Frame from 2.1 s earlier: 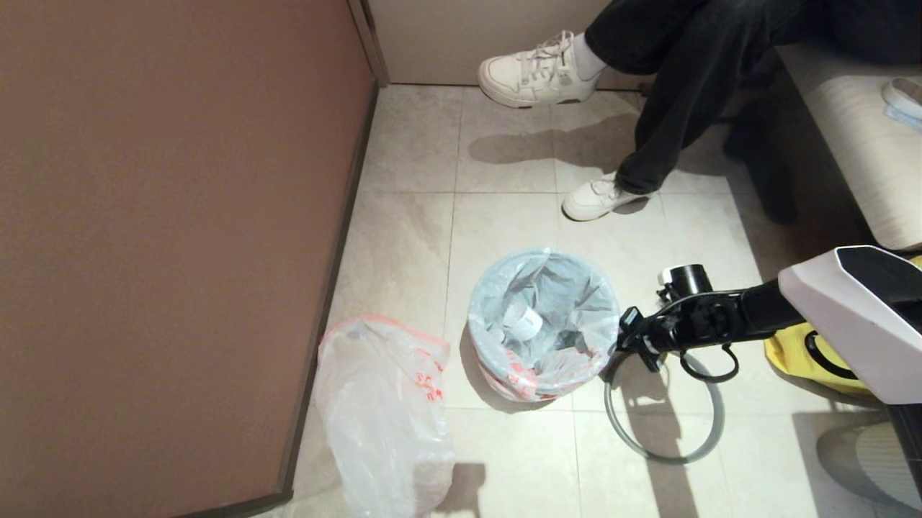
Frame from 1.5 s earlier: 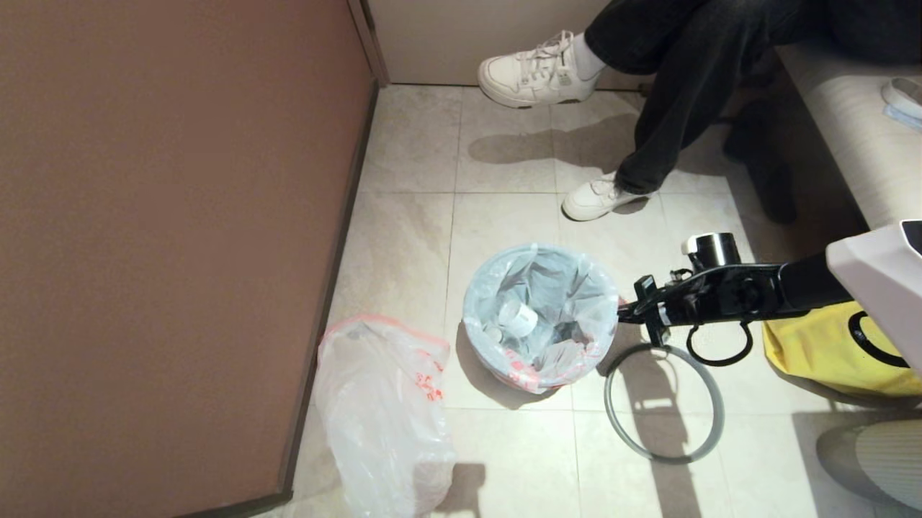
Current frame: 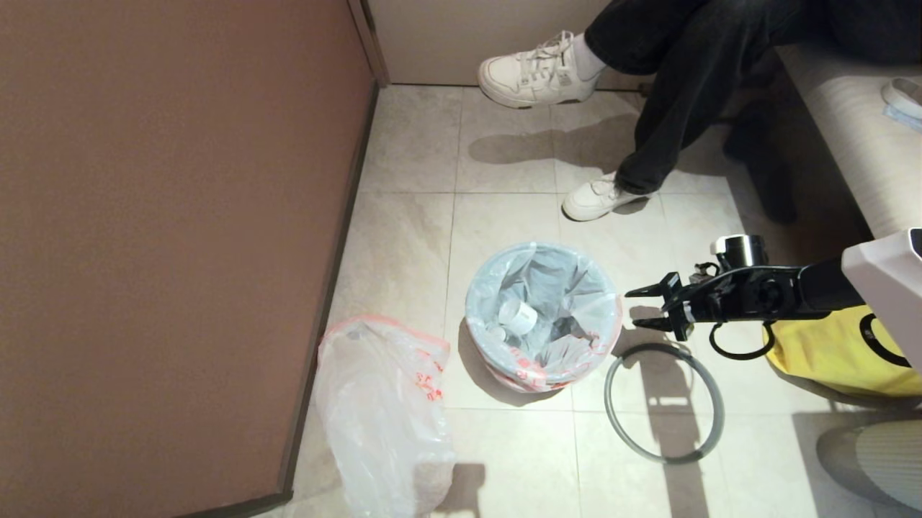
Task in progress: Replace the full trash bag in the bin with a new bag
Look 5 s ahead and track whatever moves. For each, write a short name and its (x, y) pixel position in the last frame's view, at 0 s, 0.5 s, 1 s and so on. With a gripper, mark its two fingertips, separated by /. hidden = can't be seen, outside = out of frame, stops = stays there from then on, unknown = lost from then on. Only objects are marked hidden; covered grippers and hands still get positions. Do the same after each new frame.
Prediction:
robot's right gripper: (630, 295)/(639, 320) (624, 298)/(644, 333) (605, 308)/(633, 342) (602, 330)/(639, 354) (607, 348)/(655, 360) (622, 326)/(673, 336) (635, 301)/(686, 315) (646, 275)/(698, 291) (642, 277)/(693, 298) (669, 263)/(686, 307) (634, 263)/(627, 303)

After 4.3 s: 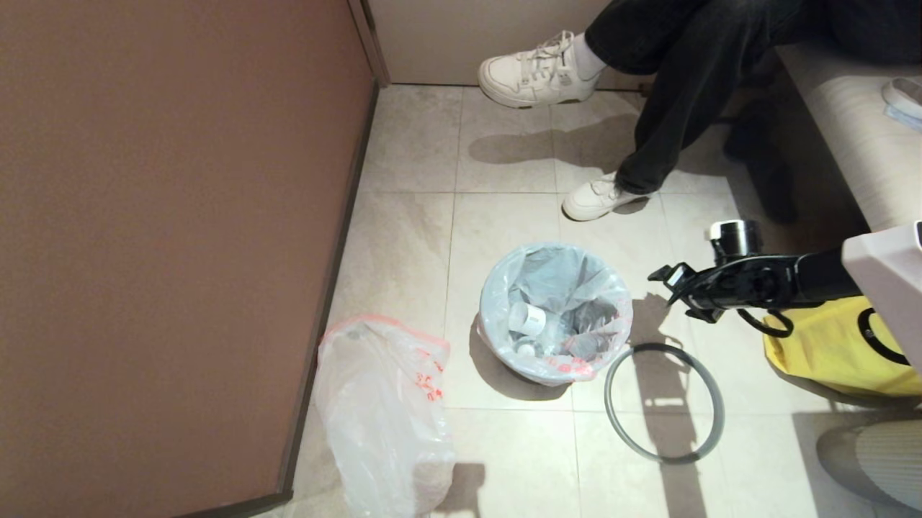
robot's right gripper: (656, 277)/(694, 310) (660, 254)/(657, 300) (616, 281)/(611, 311) (645, 286)/(638, 315) (622, 304)/(616, 330) (617, 305)/(611, 332) (615, 274)/(604, 309) (642, 246)/(623, 287) (648, 250)/(631, 287) (694, 236)/(676, 285) (726, 285)/(719, 337)

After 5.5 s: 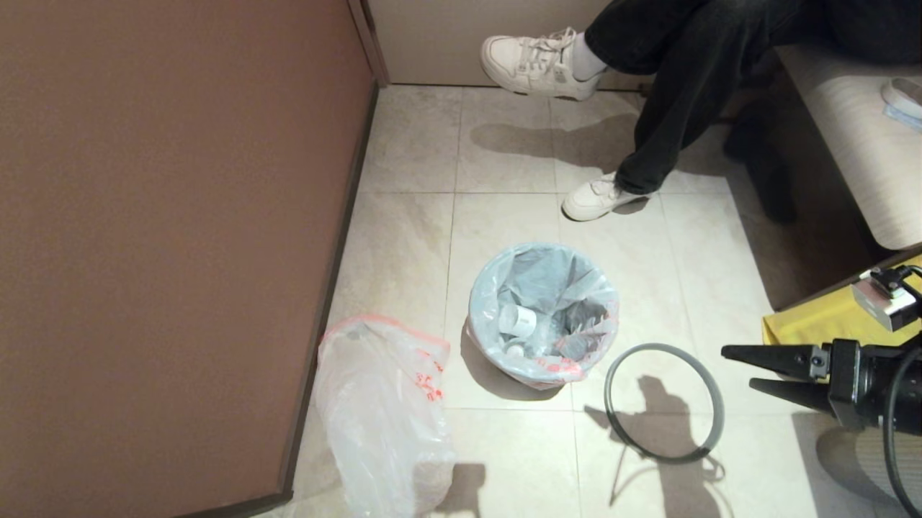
blue-grey trash bin: (543, 315) (543, 315) (543, 315) (543, 315) (543, 315) (543, 315) (543, 315) (548, 323) (554, 335) (561, 348) (565, 353)
full translucent trash bag: (543, 315) (543, 315) (543, 315) (543, 315) (543, 315) (543, 315) (543, 315) (548, 323) (554, 335) (561, 348) (565, 353)
robot's right gripper: (723, 347)/(754, 378) (727, 457)/(800, 464) (754, 510)/(824, 484) (659, 409)/(719, 392) (597, 336)/(651, 322) (596, 317)/(649, 301) (610, 302)/(643, 292) (623, 292)/(625, 292) (622, 295)/(623, 294) (628, 320)/(641, 315) (617, 322)/(652, 309)

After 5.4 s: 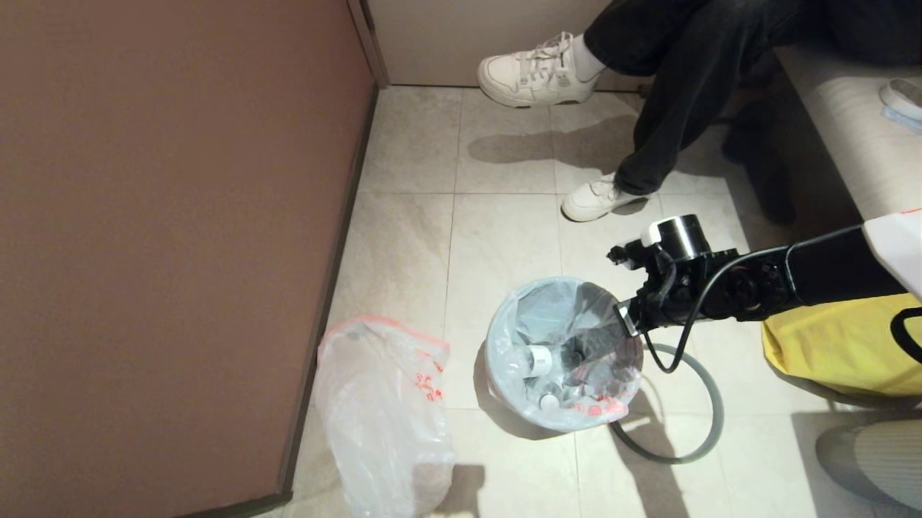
blue-grey trash bin: (563, 353) (565, 353) (565, 353) (565, 353) (565, 353) (561, 350) (539, 340) (518, 330) (503, 322) (503, 322) (506, 307)
full translucent trash bag: (563, 353) (565, 353) (565, 353) (565, 353) (565, 353) (561, 350) (539, 340) (518, 329) (503, 321) (503, 321) (506, 305)
robot's right gripper: (631, 313)/(632, 313) (631, 313)/(632, 313) (634, 316)/(636, 316) (655, 316)/(656, 315) (681, 360)/(683, 360) (652, 388)/(653, 388) (588, 380)/(589, 380) (535, 375)/(536, 375) (540, 389)/(541, 389) (511, 424)/(512, 424) (531, 357)/(532, 357)

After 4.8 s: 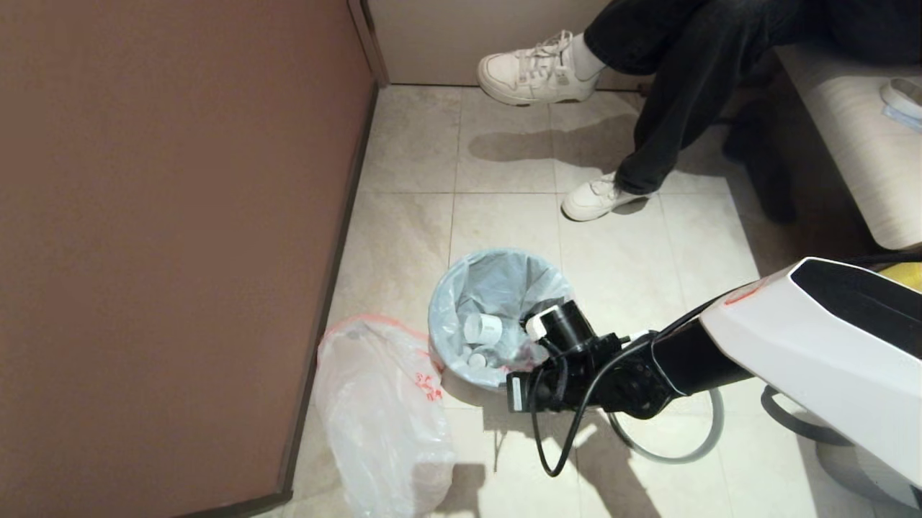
blue-grey trash bin: (503, 322) (511, 285) (512, 281) (513, 281) (511, 281) (504, 280) (503, 279) (507, 288) (517, 297) (529, 303) (546, 310)
full translucent trash bag: (503, 321) (511, 280) (512, 278) (513, 278) (511, 278) (504, 278) (503, 279) (507, 287) (518, 295) (530, 303) (549, 310)
robot's right gripper: (515, 394)/(516, 394) (565, 321)/(565, 321) (599, 305)/(600, 306) (592, 292)/(605, 300) (565, 302)/(592, 320) (550, 318)/(585, 333) (557, 345)/(600, 346) (575, 347)/(612, 346) (597, 344)/(598, 344) (621, 333)/(622, 333) (645, 302)/(646, 302)

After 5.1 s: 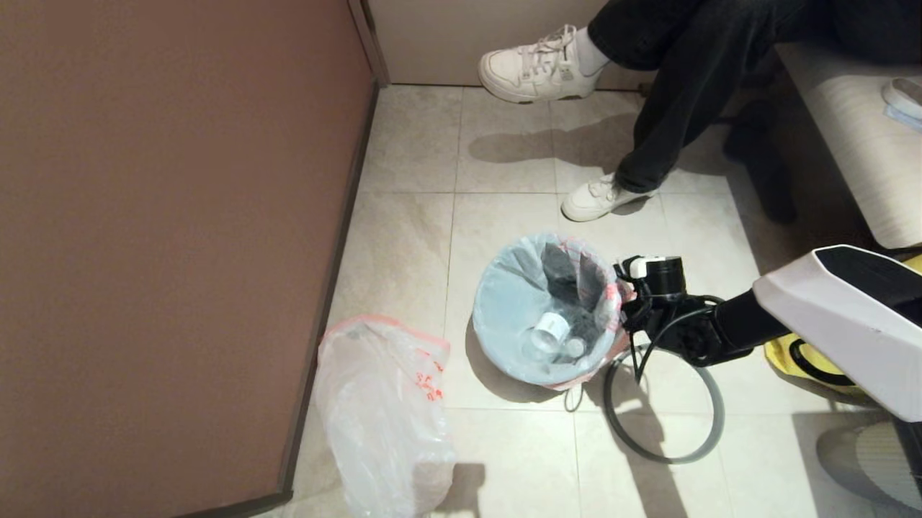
blue-grey trash bin: (549, 311) (561, 322) (575, 312) (584, 316) (594, 319) (601, 319) (607, 322) stops
full translucent trash bag: (552, 311) (564, 323) (578, 312) (588, 316) (598, 320) (606, 320) (612, 323) stops
robot's right gripper: (648, 298)/(649, 298) (659, 318)/(660, 317) (667, 329)/(668, 329) (673, 338)/(674, 339) (678, 332)/(679, 333) (683, 322)/(684, 323) (672, 311)/(674, 312) (658, 297)/(659, 298) (711, 316)/(715, 317) (698, 335)/(740, 348) (685, 339)/(742, 356)

